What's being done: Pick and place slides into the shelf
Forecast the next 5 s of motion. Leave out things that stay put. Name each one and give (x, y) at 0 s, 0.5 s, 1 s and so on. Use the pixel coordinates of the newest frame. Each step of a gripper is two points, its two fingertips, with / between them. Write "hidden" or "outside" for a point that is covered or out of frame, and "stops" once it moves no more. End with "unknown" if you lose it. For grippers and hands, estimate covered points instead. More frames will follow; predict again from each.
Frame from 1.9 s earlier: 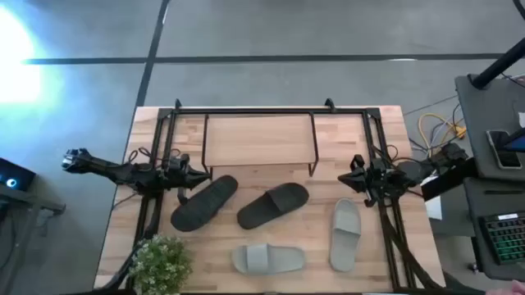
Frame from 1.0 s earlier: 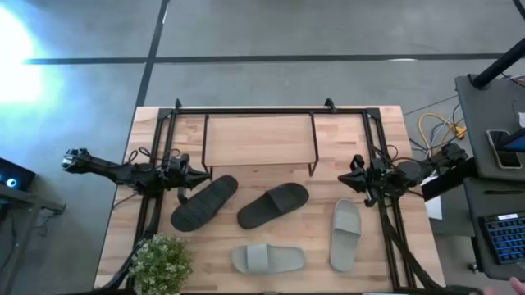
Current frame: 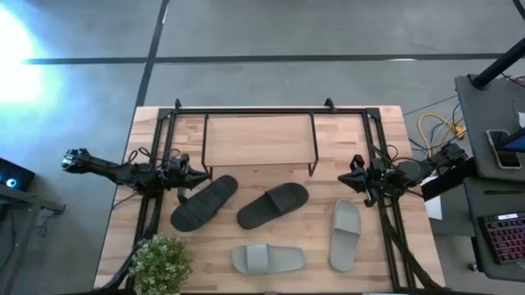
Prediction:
robot's left gripper: (210, 177)/(210, 177) (210, 177)/(210, 177) (210, 177)/(210, 177) (210, 177)/(210, 177) (210, 177)/(210, 177) (203, 167)/(203, 167) (180, 160)/(180, 160) (175, 173)/(175, 173) (184, 180)/(184, 180) (190, 205)/(190, 205) (198, 212)/(198, 212)
robot's right gripper: (338, 178)/(338, 178) (338, 178)/(338, 178) (338, 178)/(338, 178) (342, 172)/(342, 172) (332, 180)/(332, 180) (311, 166)/(311, 166) (269, 167)/(269, 167) (262, 197)/(262, 197) (284, 240)/(287, 237) (278, 240)/(287, 236) (277, 214)/(286, 212)

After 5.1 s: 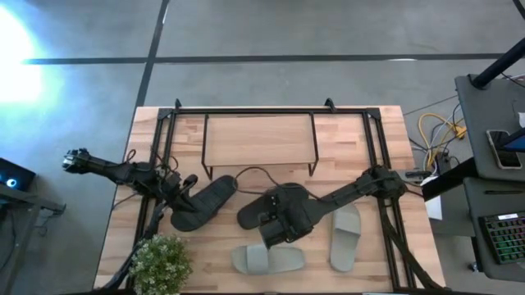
black slide sandal: (272, 206) (272, 206) (272, 206) (271, 206) (270, 206) (266, 206) (260, 207) (253, 210) (260, 209) (260, 192) (253, 167)
robot's left gripper: (197, 212)/(197, 212) (197, 211)/(197, 211) (197, 211)/(197, 211) (196, 208)/(196, 208) (198, 206)/(198, 206) (200, 202)/(200, 202) (200, 202)/(200, 202) (201, 202)/(201, 202) (201, 202)/(201, 202) (201, 202)/(201, 202) (196, 192)/(196, 192)
robot's right gripper: (278, 214)/(287, 212) (281, 228)/(289, 225) (298, 222)/(304, 223) (295, 206)/(302, 206) (293, 205)/(299, 203) (281, 200)/(286, 198) (274, 212)/(279, 209) (264, 213)/(266, 211) (276, 218)/(276, 218) (272, 187)/(272, 187) (270, 145)/(270, 145)

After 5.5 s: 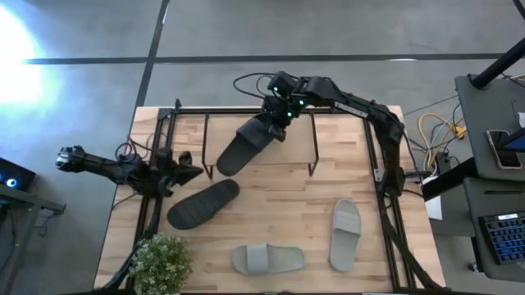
black slide sandal: (247, 144) (248, 139) (249, 135) (249, 134) (246, 132) (242, 129) stops
robot's left gripper: (204, 170)/(204, 170) (233, 166)/(233, 166) (230, 151)/(230, 151) (217, 132)/(217, 132) (217, 135)/(217, 135) (215, 138)/(215, 138) (217, 148)/(217, 148) (227, 148)/(227, 148) (230, 145)/(230, 145) (212, 148)/(212, 148) (194, 182)/(194, 182)
robot's right gripper: (266, 131)/(266, 131) (264, 119)/(265, 116) (274, 115)/(278, 109) (274, 127)/(275, 127) (268, 130)/(268, 129) (262, 119)/(262, 119) (264, 118)/(264, 117) (265, 119)/(265, 119) (258, 115)/(259, 115) (273, 121)/(273, 121) (285, 145)/(288, 140)

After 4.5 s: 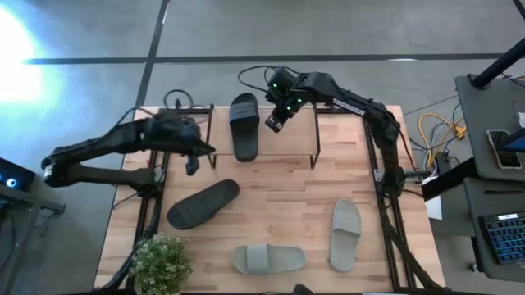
black slide sandal: (203, 205) (203, 205) (203, 205) (203, 205) (203, 205) (203, 205) (202, 204) (202, 204) (201, 202) (207, 200) (225, 198)
robot's left gripper: (212, 148)/(212, 148) (194, 182)/(194, 182) (180, 194)/(180, 194) (178, 196)/(178, 196) (175, 197)/(175, 197) (177, 200)/(177, 200) (176, 201)/(176, 201) (172, 199)/(172, 199) stops
robot's right gripper: (273, 121)/(273, 121) (285, 145)/(288, 140) (280, 195)/(287, 189) (238, 208)/(244, 208) (225, 219)/(231, 219) (222, 211)/(230, 215) (209, 204)/(217, 210) (211, 198)/(219, 203) (211, 197)/(214, 199) (212, 186)/(215, 187) (238, 200)/(241, 201)

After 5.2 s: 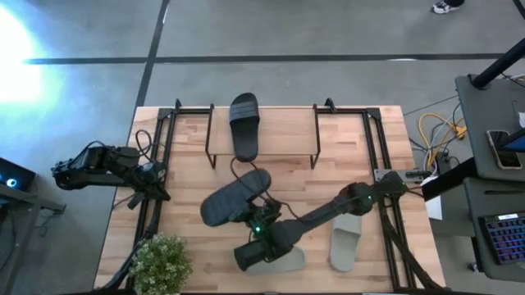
black slide sandal: (235, 197) (240, 195) (249, 204) (259, 194) (260, 198) (256, 205) (252, 213) (252, 213) (254, 215) (262, 221) (262, 221)
robot's left gripper: (170, 199)/(170, 199) (172, 205)/(172, 205) (177, 205)/(177, 205) (179, 203)/(179, 203) (180, 201)/(180, 201) (180, 201)/(180, 201) (182, 203)/(182, 203) (217, 204)/(217, 204) (245, 220)/(245, 220) (258, 232)/(258, 232) (215, 214)/(215, 214)
robot's right gripper: (241, 196)/(244, 197) (240, 198)/(244, 197) (248, 208)/(250, 202) (257, 203)/(255, 198) (261, 205)/(257, 199) (268, 225)/(263, 214) (270, 209)/(275, 197) (270, 185)/(280, 182) (275, 172)/(285, 169) (275, 176)/(284, 174) (279, 222)/(286, 214)

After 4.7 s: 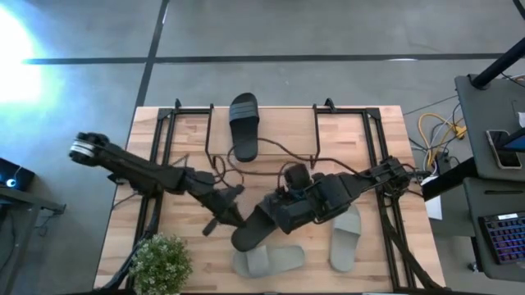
black slide sandal: (262, 221) (262, 221) (262, 221) (262, 221) (267, 213) (270, 208) (270, 208) (270, 208) (270, 208) (270, 208) (266, 218)
robot's left gripper: (245, 227)/(245, 227) (201, 202)/(201, 202) (179, 190)/(179, 190) (170, 186)/(170, 186) (173, 188)/(173, 188) (175, 189)/(175, 189) stops
robot's right gripper: (277, 190)/(286, 187) (278, 228)/(284, 221) (274, 225)/(280, 220) (270, 215)/(280, 207) (271, 202)/(280, 195) (269, 203)/(274, 193) (268, 207)/(272, 196) (271, 212)/(274, 201) (277, 205)/(282, 196) (278, 199)/(280, 195) (271, 202)/(272, 202)

